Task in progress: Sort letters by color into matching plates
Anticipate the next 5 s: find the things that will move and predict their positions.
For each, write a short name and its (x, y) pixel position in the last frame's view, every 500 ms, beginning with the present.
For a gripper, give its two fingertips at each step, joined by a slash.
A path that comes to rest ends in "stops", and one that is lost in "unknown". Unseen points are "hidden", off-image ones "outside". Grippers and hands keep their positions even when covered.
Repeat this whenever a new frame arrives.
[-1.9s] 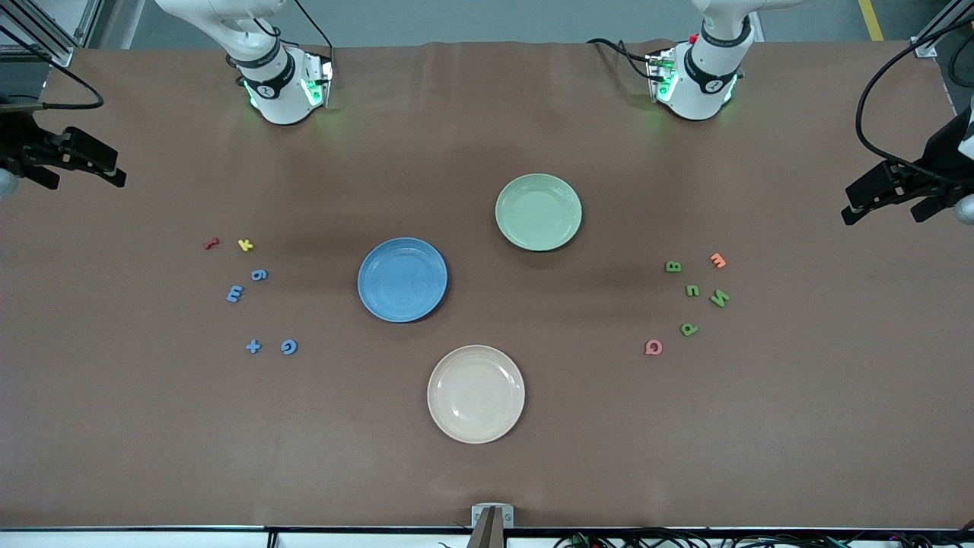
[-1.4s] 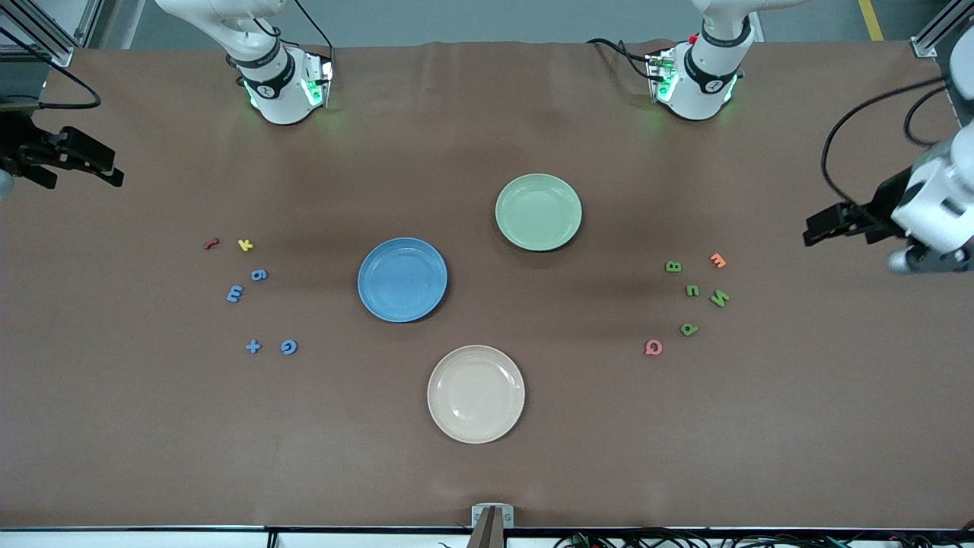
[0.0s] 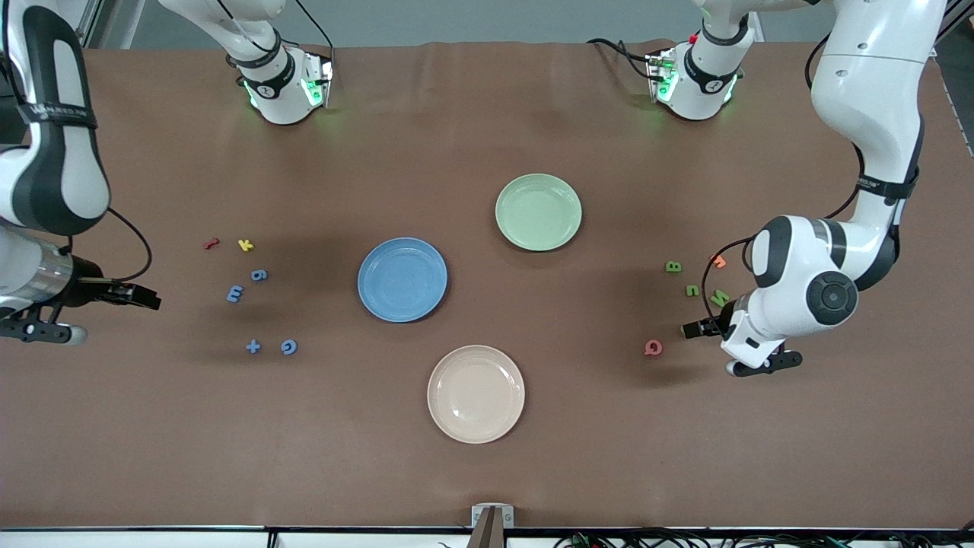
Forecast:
robot's left gripper: (690, 333)/(729, 325) (677, 331)/(714, 323) (677, 331)/(715, 325) (676, 332)/(714, 325) (675, 333)/(710, 326) (678, 335)/(701, 329) (681, 335)/(698, 331) (675, 333)/(691, 329) (635, 294)/(651, 290) (573, 254)/(589, 249) (544, 224)/(559, 220)
robot's right gripper: (121, 301)/(157, 305) (164, 306)/(195, 311) (188, 306)/(216, 311) (201, 305)/(229, 310) (215, 303)/(242, 308) (218, 299)/(244, 304) (220, 297)/(244, 302) (223, 297)/(242, 301) (226, 298)/(236, 300) (233, 295)/(244, 297) (309, 283)/(320, 287)

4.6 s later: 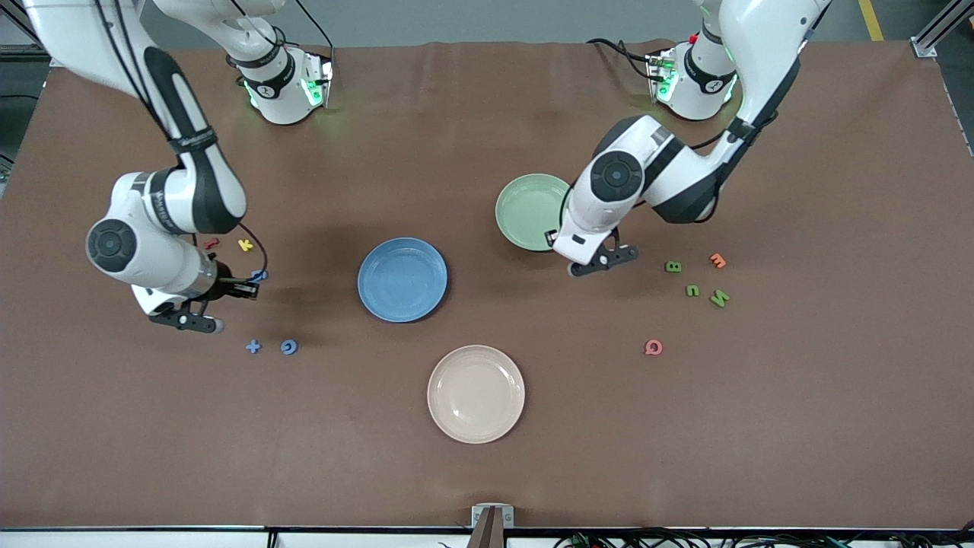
robot's left gripper: (563, 244)/(579, 239) (542, 218)/(557, 214) (540, 209)/(554, 205) (535, 210)/(562, 203) (553, 240)/(590, 229) (599, 263)/(638, 253) (637, 274)/(676, 265) (654, 277)/(692, 270) (655, 276)/(691, 270) (653, 267)/(689, 264) (655, 267)/(683, 265)
robot's right gripper: (243, 293)/(255, 295) (331, 280)/(342, 284) (377, 277)/(387, 282) (380, 278)/(390, 283) (369, 274)/(393, 287) (343, 279)/(380, 296) (276, 306)/(318, 313) (231, 319)/(273, 321) (219, 330)/(257, 331) (231, 334)/(261, 336) (237, 338)/(266, 339)

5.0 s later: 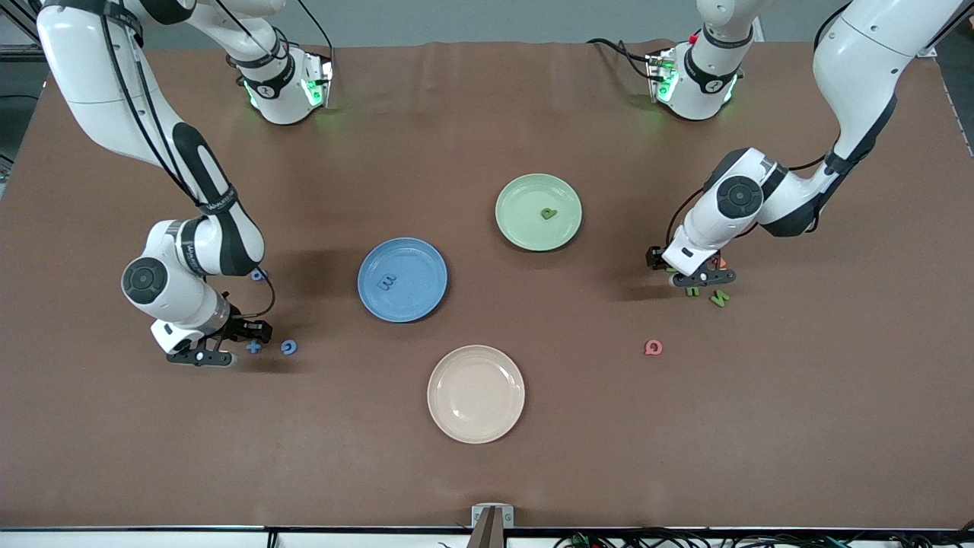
green letter B: (673, 266) (673, 266) (673, 266) hidden hidden hidden hidden hidden (524, 219) hidden hidden
robot's left gripper: (655, 267)/(683, 265) (663, 271)/(680, 270) (663, 272)/(680, 271) (647, 271)/(662, 269) (598, 246)/(612, 244) (553, 216)/(567, 213) (528, 197)/(543, 194) (515, 206)/(529, 203) (508, 208)/(533, 201) (509, 217)/(545, 206) (510, 239)/(547, 227)
robot's right gripper: (237, 338)/(266, 339) (243, 342)/(271, 344) (243, 347)/(270, 348) (241, 348)/(266, 350) (242, 348)/(266, 350) (248, 350)/(262, 351) (265, 336)/(278, 338) (350, 305)/(363, 310) (395, 283)/(407, 289) (391, 277)/(416, 290) (344, 296)/(381, 310)

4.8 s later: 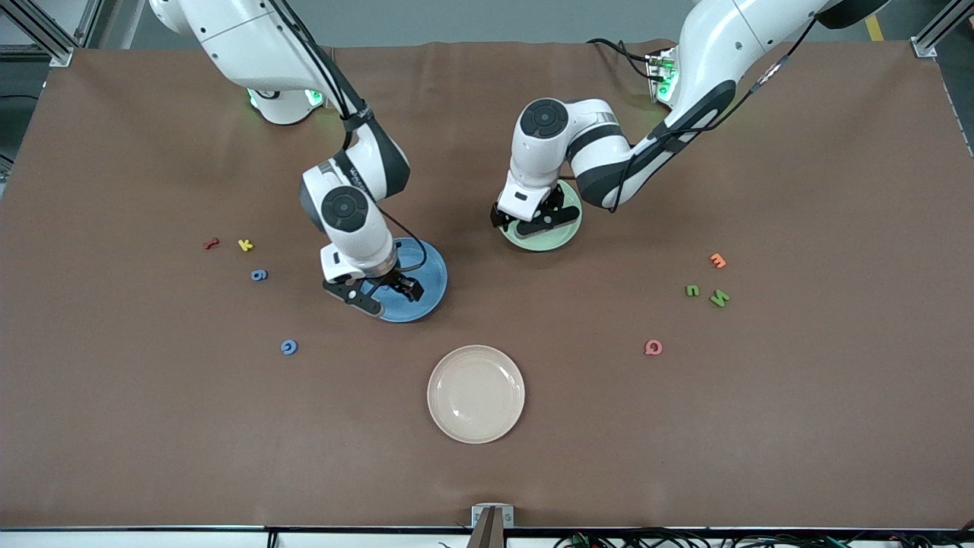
robot's left gripper: (505, 229)/(542, 217) (518, 243)/(558, 232) (562, 257)/(606, 250) (640, 273)/(684, 270) (701, 289)/(745, 287) (688, 281)/(727, 279) (697, 286)/(736, 285) (688, 290)/(727, 287) (675, 287)/(710, 283) (677, 293)/(708, 290) (679, 294)/(701, 292)
robot's right gripper: (376, 280)/(411, 297) (302, 313)/(340, 323) (261, 325)/(300, 331) (265, 331)/(304, 336) (268, 339)/(306, 343) (270, 343)/(306, 346) (273, 345)/(306, 348) (280, 348)/(302, 350) (282, 349)/(297, 351) (290, 342)/(304, 344) (335, 313)/(349, 318)

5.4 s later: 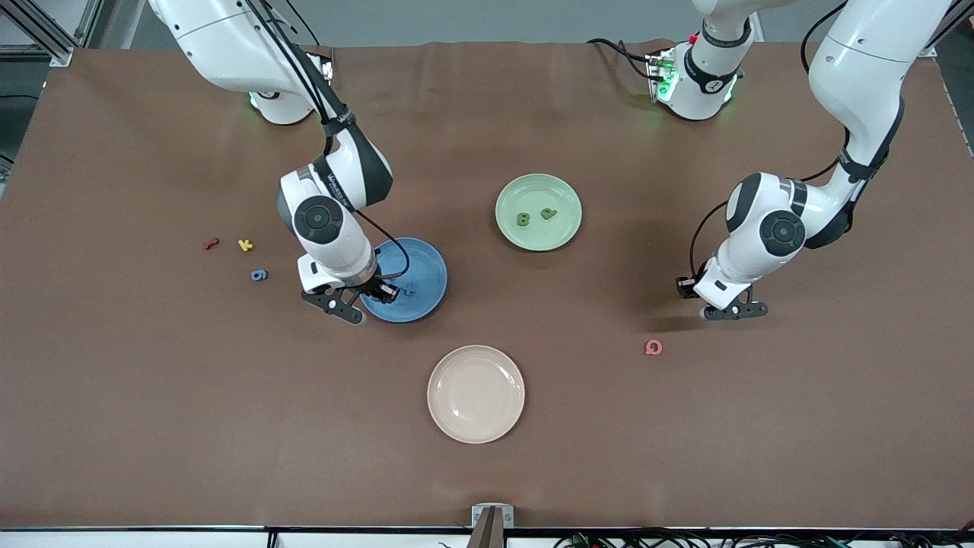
robot's left gripper: (685, 296)/(697, 295) (679, 295)/(689, 293) (647, 269)/(659, 267) (578, 235)/(589, 232) (540, 218)/(551, 215) (534, 225)/(545, 222) (535, 231)/(546, 227) (528, 235)/(552, 228) (542, 255)/(579, 246) (584, 276)/(623, 270) (627, 290)/(668, 288)
robot's right gripper: (372, 292)/(385, 299) (367, 286)/(395, 299) (329, 294)/(368, 307) (261, 287)/(302, 293) (235, 279)/(274, 281) (221, 275)/(259, 277) (233, 276)/(270, 277) (237, 278)/(274, 279) (240, 279)/(275, 279) (244, 280)/(272, 281) (248, 281)/(269, 282)

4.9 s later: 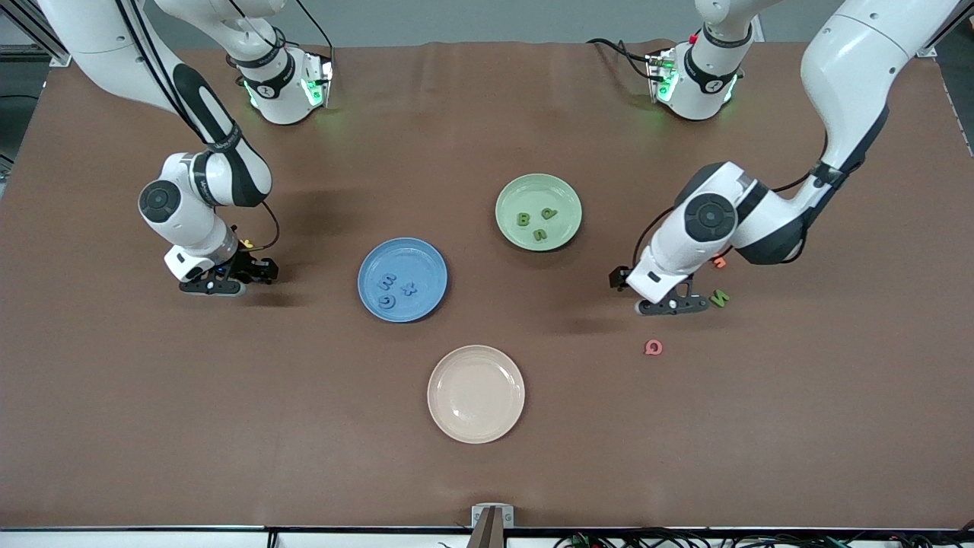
robot's left gripper: (620, 288)/(661, 285) (664, 296)/(705, 298) (704, 301)/(746, 306) (709, 301)/(749, 306) (704, 299)/(743, 304) (701, 296)/(739, 301) (702, 298)/(734, 302) (708, 301)/(728, 304) (708, 302)/(728, 304) (692, 302)/(710, 303) (656, 286)/(674, 285)
robot's right gripper: (247, 281)/(270, 281) (250, 282)/(266, 282) (250, 282)/(266, 282) (263, 285)/(277, 286) (324, 286)/(338, 289) (388, 274)/(401, 278) (389, 273)/(416, 284) (363, 274)/(402, 287) (269, 276)/(313, 284) (167, 243)/(218, 246) (136, 220)/(190, 222)

